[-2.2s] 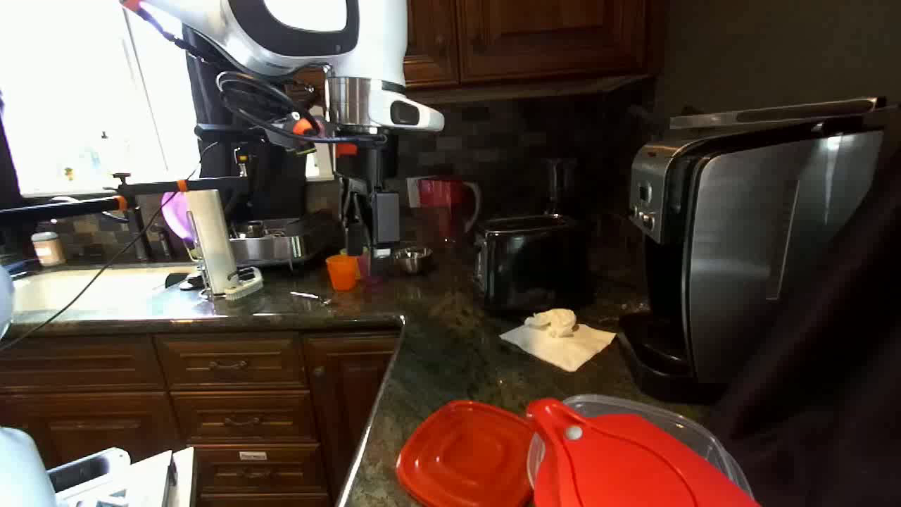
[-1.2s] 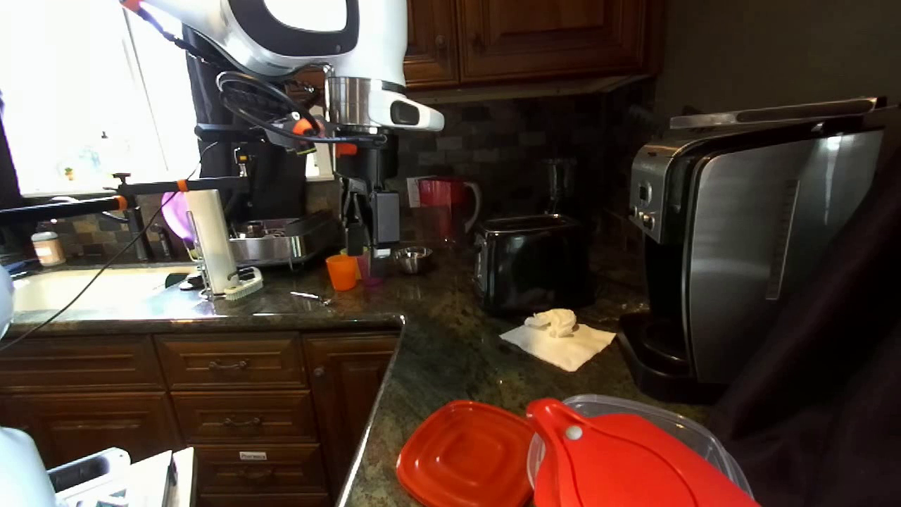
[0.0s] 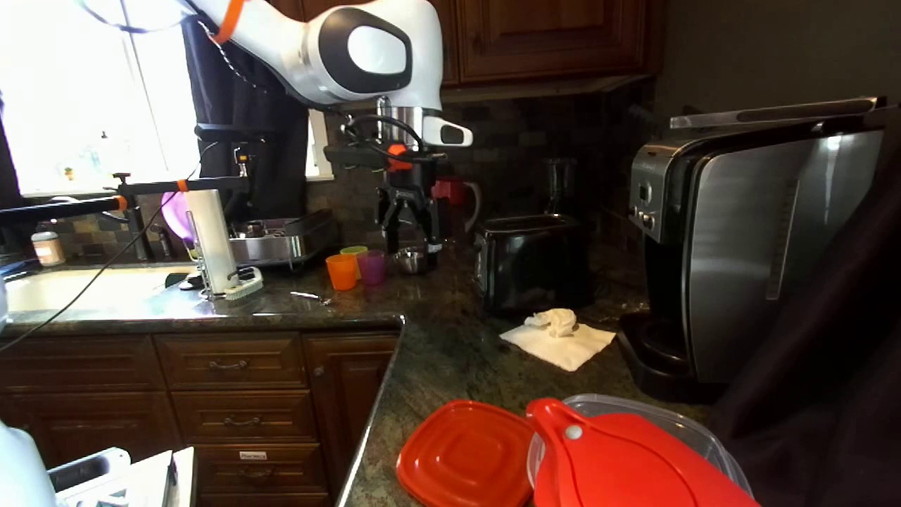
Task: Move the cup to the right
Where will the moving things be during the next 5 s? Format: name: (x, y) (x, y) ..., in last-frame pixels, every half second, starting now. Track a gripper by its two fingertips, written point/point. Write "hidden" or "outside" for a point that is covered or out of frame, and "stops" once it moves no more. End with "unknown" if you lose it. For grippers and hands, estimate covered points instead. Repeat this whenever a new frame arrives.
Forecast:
gripper: (430, 267)/(394, 255) (432, 271)/(395, 262) (424, 264)/(391, 254) (392, 258)/(358, 251) (404, 237)/(375, 228) (398, 247)/(377, 234) (403, 255)/(383, 242) (400, 266)/(382, 252) (392, 261)/(374, 248) (392, 270)/(379, 260) (388, 269)/(386, 268)

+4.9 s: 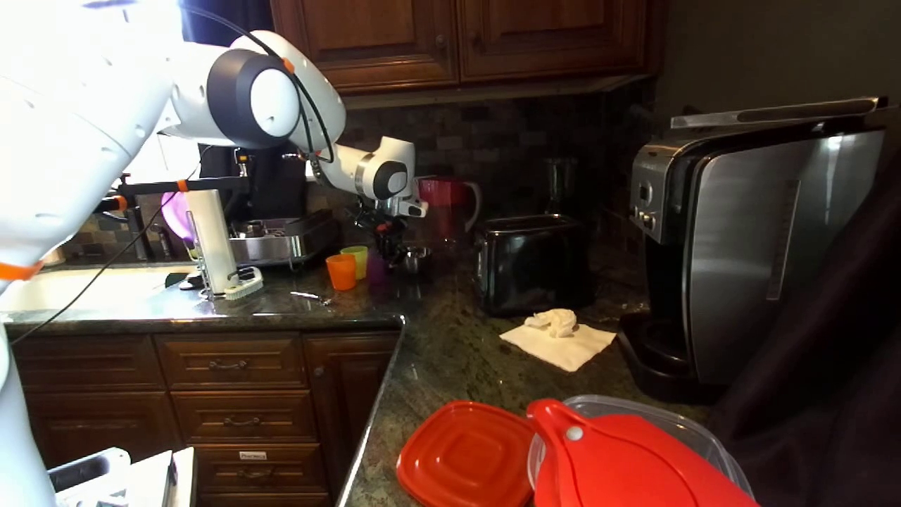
purple plastic cup: (379, 266) (380, 258) (385, 245) (390, 231) (394, 220) (392, 217) (391, 213) (388, 209) (383, 204) (397, 202) (454, 238)
gripper: (391, 273)/(386, 269) (387, 260)/(386, 259) (388, 250)/(387, 250) (399, 218)/(399, 217) (391, 226)/(392, 225) (397, 207)/(398, 206) (374, 218)/(376, 217) (375, 221)/(377, 219) (347, 212)/(350, 211) (382, 206)/(385, 205) (404, 223)/(407, 222)

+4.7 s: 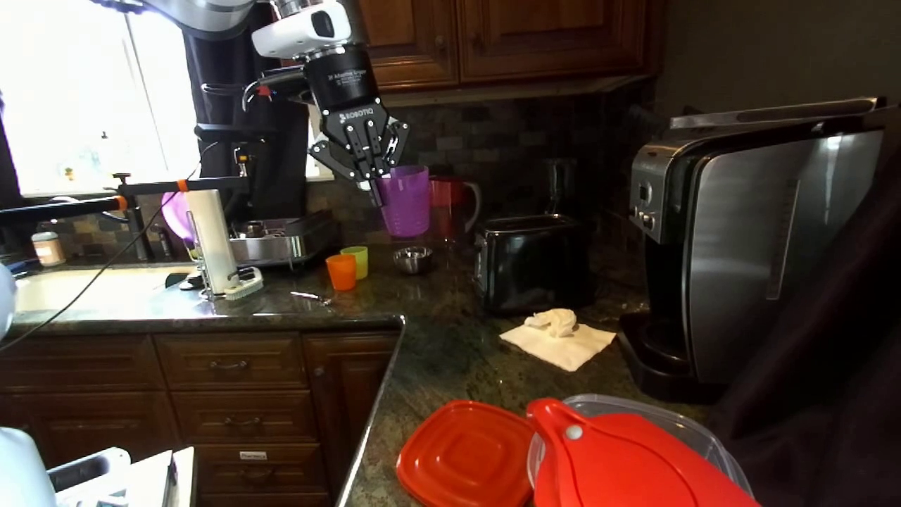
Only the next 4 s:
purple plastic cup: (404, 201) (479, 256) (555, 310) (579, 331) (603, 352) (603, 364) stops
gripper: (382, 206)/(385, 205) (446, 237)/(449, 236) (528, 310)/(531, 309) (539, 328)/(541, 328) (582, 353)/(584, 352) (580, 377)/(582, 376) (559, 382)/(580, 372) (526, 352)/(576, 329) (482, 329)/(524, 305)

